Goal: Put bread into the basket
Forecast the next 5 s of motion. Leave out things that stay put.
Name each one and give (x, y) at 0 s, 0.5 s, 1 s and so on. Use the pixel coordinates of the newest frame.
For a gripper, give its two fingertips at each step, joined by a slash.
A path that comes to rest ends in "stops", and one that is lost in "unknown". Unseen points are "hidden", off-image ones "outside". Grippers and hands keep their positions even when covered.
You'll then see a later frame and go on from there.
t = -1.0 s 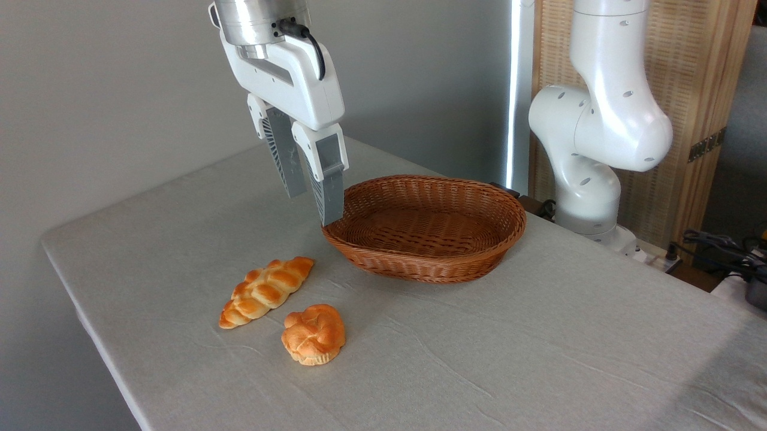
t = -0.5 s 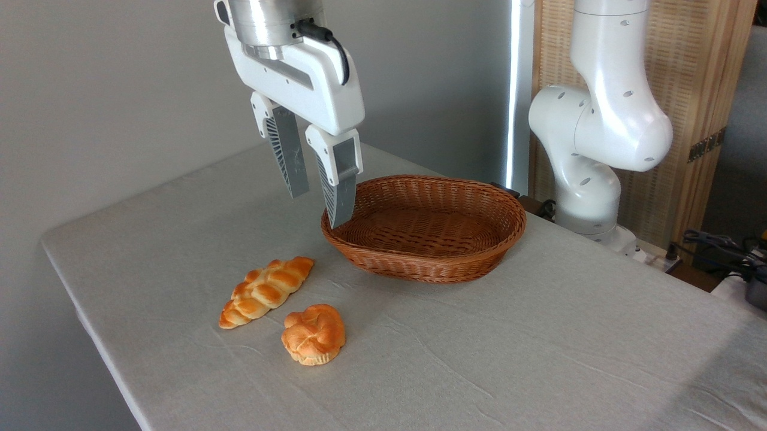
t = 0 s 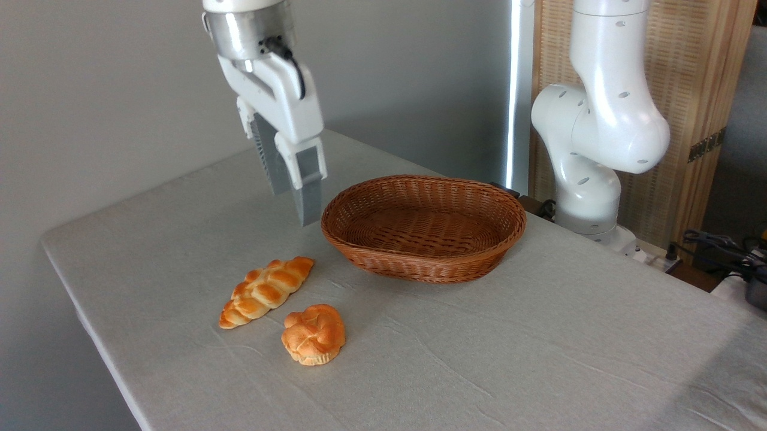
round golden muffin bread: (314, 334) (314, 334) (314, 336) (313, 336) (319, 309) (349, 215) (374, 214) (379, 219) stops
white gripper with gray fingers: (283, 193)/(310, 224) (291, 292)/(315, 326) (298, 309)/(320, 341) (304, 320)/(318, 339) (311, 297)/(322, 308) (339, 204)/(348, 213) (358, 201)/(369, 213) (339, 188)/(360, 210) (293, 186)/(326, 214) (275, 186)/(314, 215) (279, 187)/(319, 214)

